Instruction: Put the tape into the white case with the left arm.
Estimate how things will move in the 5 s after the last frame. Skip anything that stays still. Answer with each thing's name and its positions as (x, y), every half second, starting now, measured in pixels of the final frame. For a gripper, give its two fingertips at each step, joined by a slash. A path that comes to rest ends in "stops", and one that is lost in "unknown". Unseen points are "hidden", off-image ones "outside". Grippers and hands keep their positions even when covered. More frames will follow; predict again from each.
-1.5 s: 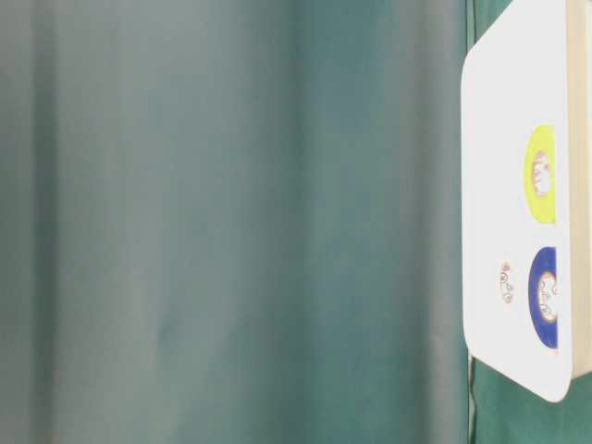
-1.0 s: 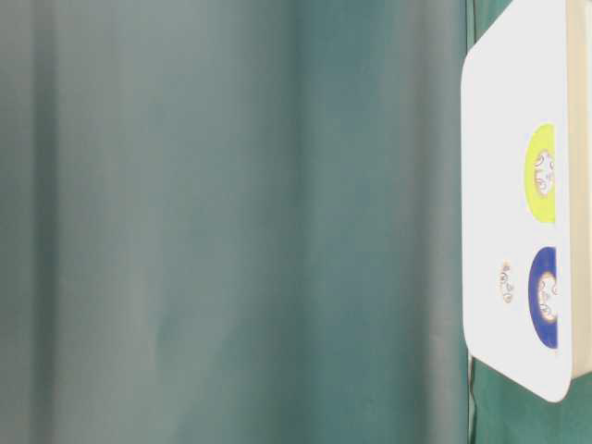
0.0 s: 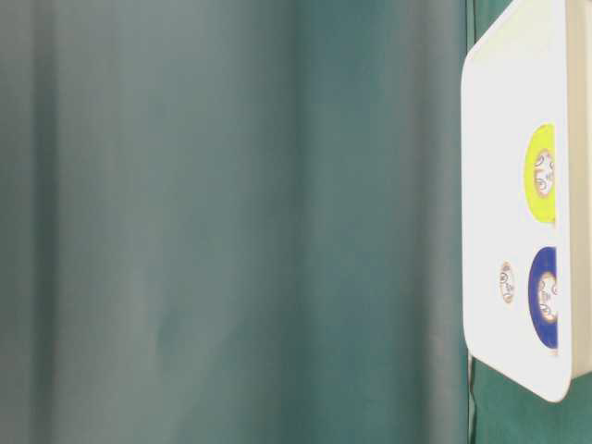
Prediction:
black tape roll: hidden hidden hidden hidden hidden hidden hidden (495, 421) (472, 316) (457, 236) (466, 211)
black robot gripper: outside outside outside outside outside outside outside (466, 414)/(481, 426) (451, 313)/(462, 318) (441, 236)/(451, 237) (445, 219)/(453, 221)

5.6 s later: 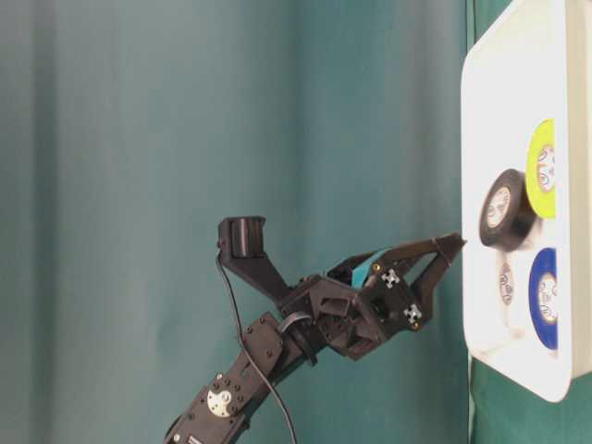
black robot gripper: (459, 237)/(465, 241) (441, 282)/(449, 287) (423, 366)/(455, 389) outside outside outside outside outside outside (590, 433)/(590, 442) (590, 425)/(590, 442)

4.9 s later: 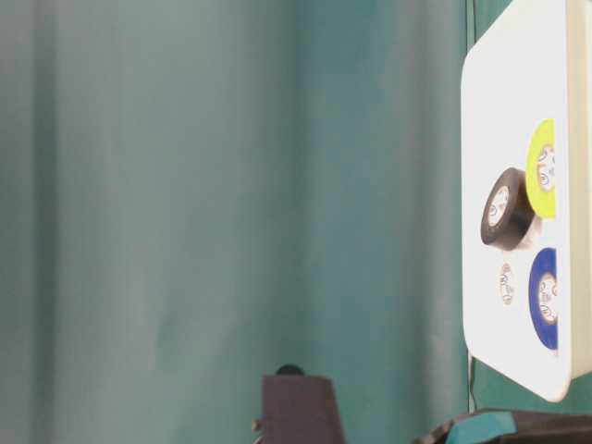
red tape roll: hidden hidden hidden hidden hidden (470, 192) (481, 174) (501, 143) (517, 118) stops
black robot gripper: (590, 425)/(590, 442) (590, 425)/(590, 442) (590, 442)/(590, 442) (590, 435)/(590, 442) (535, 334)/(539, 340) (477, 231)/(485, 234) (455, 182)/(465, 184) (460, 172)/(469, 175) (461, 178)/(473, 184) (447, 259)/(475, 274) (433, 339)/(477, 363)

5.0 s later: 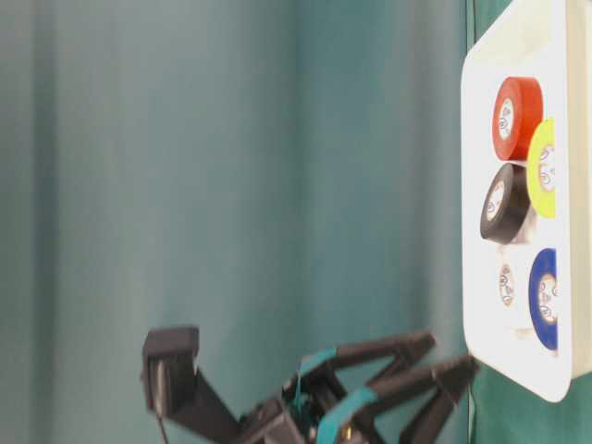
black robot gripper: (433, 339)/(477, 364) outside outside outside outside (504, 419)/(569, 442) (538, 298)/(590, 355) (572, 187)/(590, 230) (590, 128)/(590, 157) (590, 129)/(590, 146) (590, 118)/(590, 129)

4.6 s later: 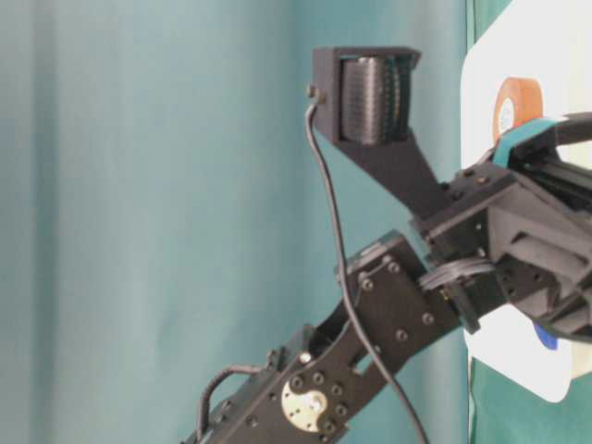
teal tape roll: hidden hidden hidden hidden (489, 83) (522, 56) (529, 75) stops
black robot gripper: (590, 130)/(590, 143) (590, 115)/(590, 124) (566, 103)/(568, 108) (499, 94)/(507, 97) (450, 90)/(473, 90) (429, 92)/(480, 90) (442, 111)/(497, 114) (457, 187)/(520, 205) (510, 266)/(573, 294) (520, 310)/(583, 351) (490, 376)/(546, 433)

